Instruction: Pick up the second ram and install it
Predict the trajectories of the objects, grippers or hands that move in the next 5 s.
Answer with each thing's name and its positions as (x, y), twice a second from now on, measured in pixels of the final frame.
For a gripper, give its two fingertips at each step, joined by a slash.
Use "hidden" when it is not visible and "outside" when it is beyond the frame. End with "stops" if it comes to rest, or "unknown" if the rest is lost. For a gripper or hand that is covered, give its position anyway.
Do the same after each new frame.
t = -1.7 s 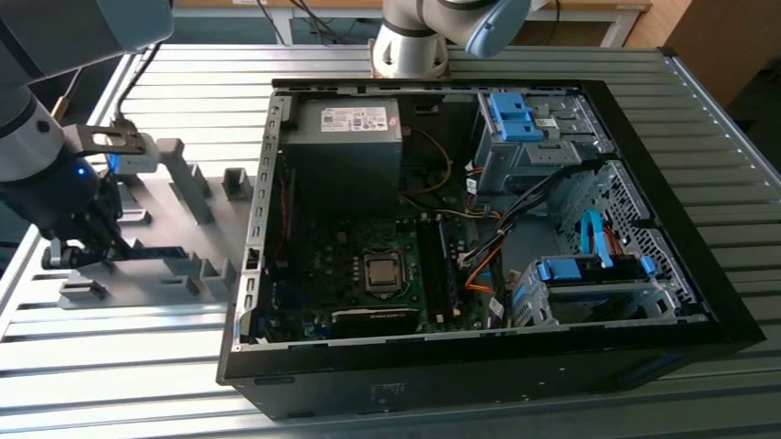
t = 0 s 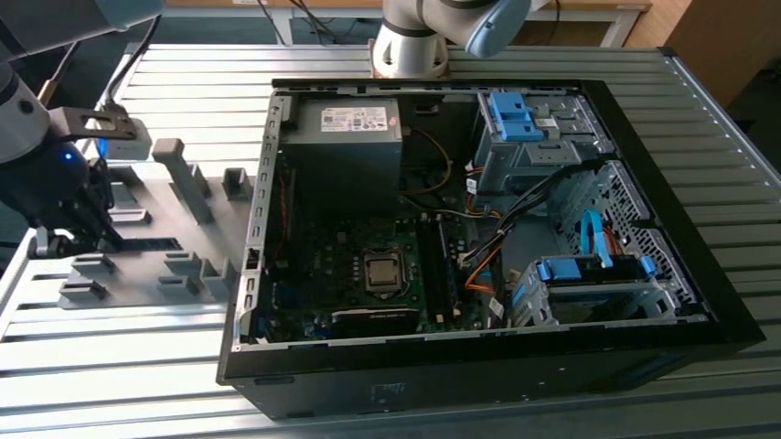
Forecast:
green RAM stick: (120, 245) (119, 244) (118, 243) (117, 242) (116, 241) (116, 240) (114, 238) (112, 237) stops
gripper: (115, 246)/(114, 249) (114, 245)/(113, 248) (113, 245)/(112, 247) (112, 243)/(111, 246) (111, 242)/(110, 245) (109, 241)/(109, 243) (108, 239)/(107, 242) (107, 238)/(106, 241) stops

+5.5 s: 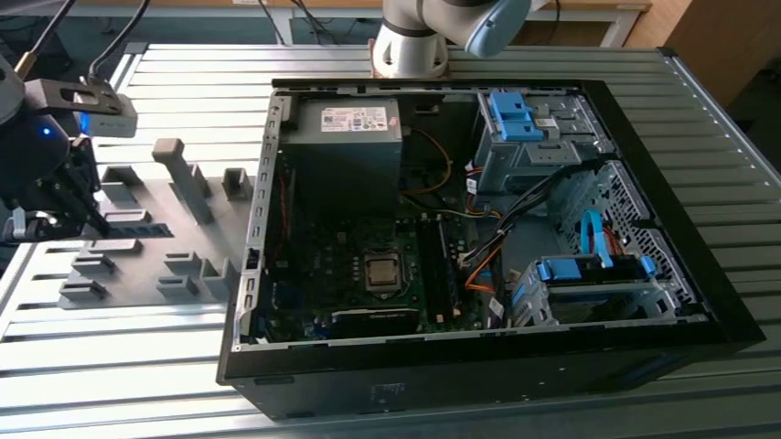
green RAM stick: (107, 232) (106, 230) (104, 228) (104, 227) (103, 225) (102, 223) (100, 222) (99, 220) (98, 218) stops
gripper: (102, 233)/(101, 236) (101, 232)/(100, 234) (100, 230)/(98, 233) (98, 229)/(97, 231) (96, 227)/(95, 230) (94, 225)/(93, 228) (93, 223)/(92, 226) (91, 221)/(90, 224) (89, 219)/(88, 222) stops

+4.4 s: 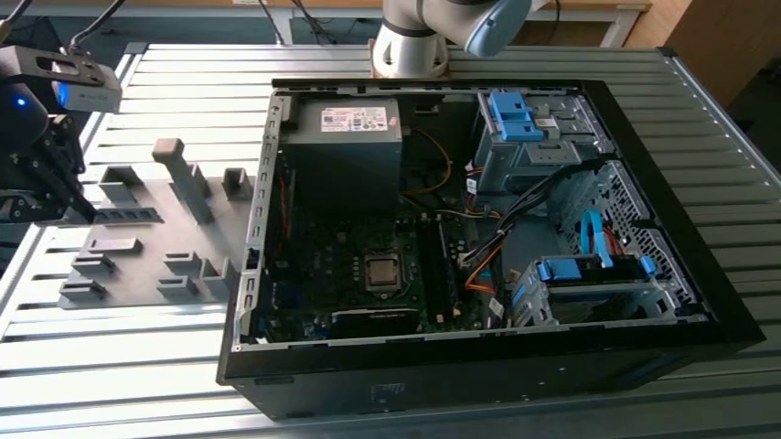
green RAM stick: (98, 217) (96, 215) (94, 212) (92, 210) (90, 208) (87, 206) (85, 203) (82, 200) (80, 197) (77, 194) (75, 192)
gripper: (88, 218)/(87, 221) (86, 216)/(85, 219) (84, 214)/(83, 217) (82, 212)/(81, 215) (80, 210)/(79, 213) (78, 207)/(77, 210) (75, 205)/(74, 208) (73, 202)/(72, 205) (71, 200)/(69, 203) (68, 197)/(67, 200) (66, 195)/(64, 198)

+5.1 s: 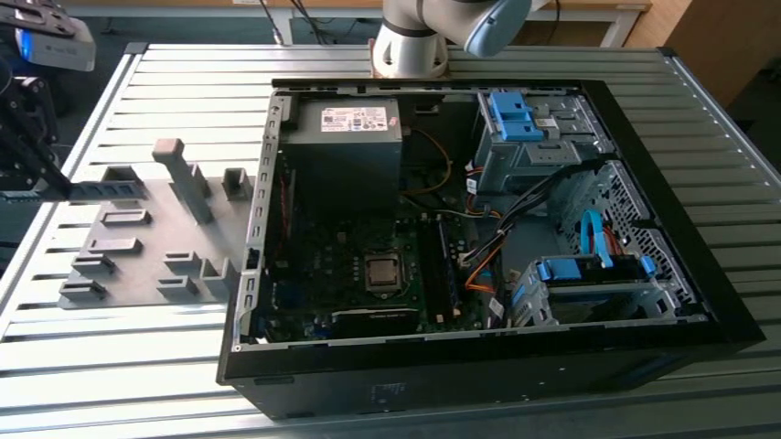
green RAM stick: (74, 191) (71, 189) (68, 186) (65, 183) (62, 180) (58, 176) (53, 173) (49, 169) (45, 165) (40, 161) (35, 157)
gripper: (65, 194)/(64, 197) (63, 191)/(61, 194) (60, 189)/(58, 192) (57, 186)/(56, 189) (55, 183)/(53, 186) (51, 180)/(50, 183) (48, 176)/(47, 179) (45, 172)/(43, 176) (41, 168)/(39, 172) (38, 165)/(36, 168) (34, 161)/(32, 164)

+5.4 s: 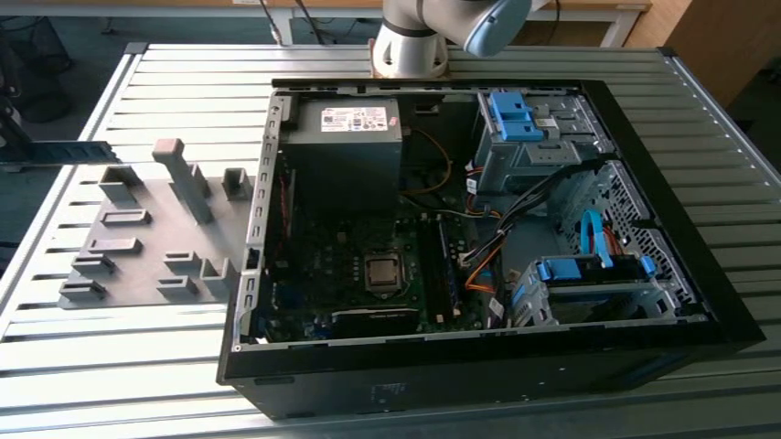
green RAM stick: (31, 154) (27, 150) (27, 150) (27, 150) (33, 150) (39, 150) (45, 150) (51, 150) (56, 149) (60, 149) (63, 149)
gripper: (31, 157)/(29, 160) (28, 154)/(26, 157) (28, 154)/(26, 157) (28, 154)/(26, 157) (33, 154)/(31, 157) (39, 154)/(38, 157) (46, 154)/(44, 157) (52, 153)/(50, 157) (59, 153)/(57, 156) (65, 153)/(63, 156) (65, 153)/(64, 156)

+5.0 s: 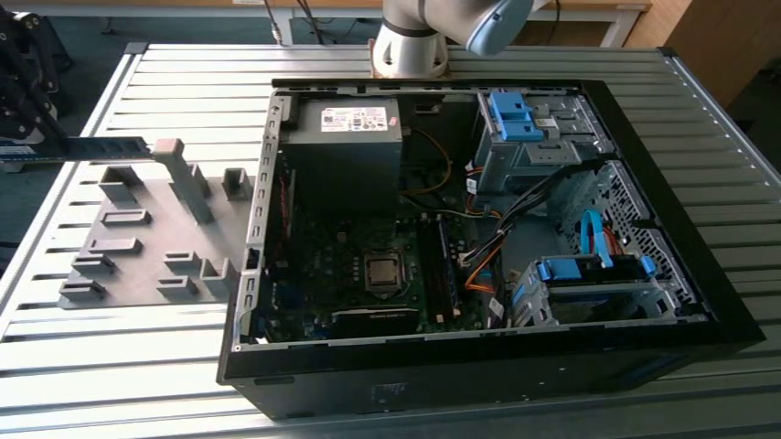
green RAM stick: (63, 149) (65, 149) (71, 149) (81, 149) (95, 149) (110, 148) (126, 148) (142, 147) (158, 146) (173, 146) (188, 146)
gripper: (65, 153)/(64, 156) (66, 153)/(64, 156) (71, 153)/(70, 156) (81, 153)/(80, 156) (95, 153)/(93, 156) (110, 153)/(108, 156) (125, 152)/(123, 155) (140, 152)/(139, 155) (155, 152)/(154, 155) (170, 152)/(169, 155) (184, 151)/(183, 154)

